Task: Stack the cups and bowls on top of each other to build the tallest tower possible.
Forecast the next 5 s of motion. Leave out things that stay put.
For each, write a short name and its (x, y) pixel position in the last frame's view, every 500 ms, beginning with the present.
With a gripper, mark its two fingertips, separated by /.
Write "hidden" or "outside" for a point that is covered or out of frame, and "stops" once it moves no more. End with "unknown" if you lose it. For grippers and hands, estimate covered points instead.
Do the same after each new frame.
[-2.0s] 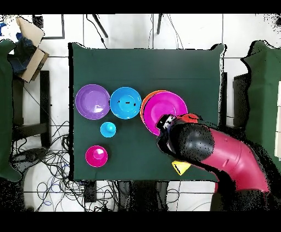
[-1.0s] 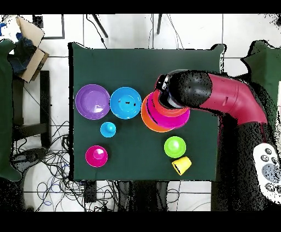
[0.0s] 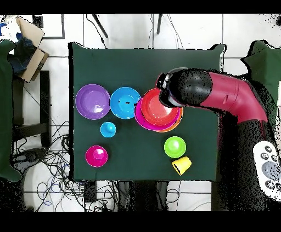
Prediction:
red bowl: (160, 107) (160, 106) (160, 106) (160, 106) (160, 106) (160, 106) (160, 106) (159, 107) (155, 107) (155, 96) (157, 94)
magenta bowl: (157, 109) (157, 109) (157, 109) (157, 109) (157, 109) (157, 109) (157, 109) (157, 109) (154, 110) (150, 99) (151, 97)
orange bowl: (162, 111) (162, 111) (162, 111) (162, 111) (162, 111) (162, 111) (162, 111) (162, 111) (159, 111) (153, 107) (153, 106)
blue bowl: (126, 103) (126, 103) (126, 103) (126, 103) (126, 103) (126, 103) (126, 103) (126, 103) (125, 102) (119, 98) (119, 98)
gripper: (168, 83)/(178, 87) (171, 78)/(180, 82) (171, 71)/(181, 75) (173, 77)/(174, 78) (172, 80)/(172, 80) (168, 81)/(177, 84) (173, 90)/(182, 93) (172, 94)/(180, 96) (166, 99)/(172, 100) (170, 99)/(171, 99) (172, 97)/(173, 97)

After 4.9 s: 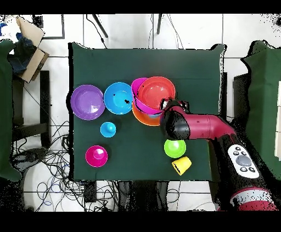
red bowl: (157, 94) (158, 99) (159, 108) (156, 109) (156, 112) (155, 109) stops
magenta bowl: (151, 96) (151, 101) (150, 109) (152, 109) (156, 112) (156, 109) stops
orange bowl: (153, 105) (152, 110) (153, 113) (153, 114) (152, 113) (152, 113) (152, 113) (152, 113) hidden hidden hidden
gripper: (172, 97)/(172, 97) (175, 98)/(175, 98) (176, 107)/(176, 107) (172, 108)/(172, 108) (167, 107)/(176, 109) (165, 107)/(174, 109) (167, 106)/(176, 108) (169, 114)/(179, 118) (149, 109)/(160, 111) (131, 108)/(141, 109) (135, 107)/(145, 108)

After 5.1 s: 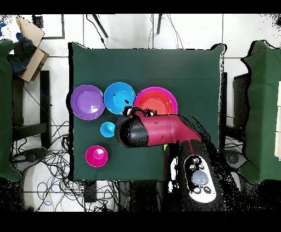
gripper: (138, 107)/(147, 109) (141, 110)/(150, 112) (140, 109)/(149, 111) (121, 112)/(131, 112) (108, 112)/(118, 114) (116, 110)/(125, 111) (124, 109)/(132, 111) (123, 108)/(132, 110) (109, 108)/(117, 110) (104, 110)/(113, 112) (111, 115)/(119, 117)

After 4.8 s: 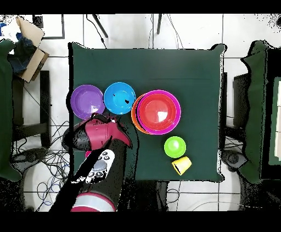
gripper: (109, 113)/(117, 115) (115, 118)/(123, 120) (115, 117)/(123, 119) (115, 113)/(123, 115) (119, 108)/(128, 111) (121, 117)/(129, 120) (116, 120)/(124, 123) (113, 121)/(121, 124) (112, 118)/(120, 120) stops

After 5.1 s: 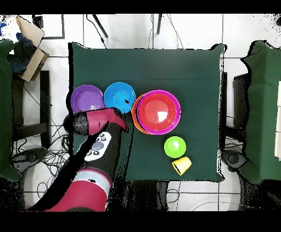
small blue cup: hidden hidden (108, 130) (108, 130) (110, 130) (113, 132) (114, 131) (115, 130) (128, 126) (143, 122) (152, 115)
gripper: (110, 116)/(118, 119) (103, 118)/(111, 121) (102, 128)/(110, 131) (105, 132)/(113, 135) (114, 133)/(121, 135) (117, 133)/(124, 135) (121, 132)/(123, 133) (121, 130)/(122, 130) (131, 128)/(131, 128) (156, 130)/(156, 130) (166, 116)/(166, 116)

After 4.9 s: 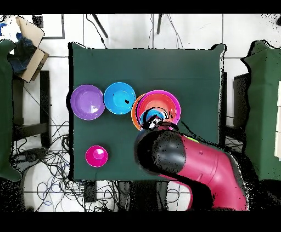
small blue cup: (152, 118) (151, 104) (156, 100) stops
gripper: (165, 121)/(165, 121) (162, 104)/(167, 106) (154, 98)/(164, 103) (150, 98)/(161, 102) (147, 98)/(158, 101) (130, 93)/(140, 94) (110, 98)/(120, 100) (107, 97)/(116, 99) (120, 94)/(128, 96) (123, 97)/(131, 99) (125, 97)/(133, 99)

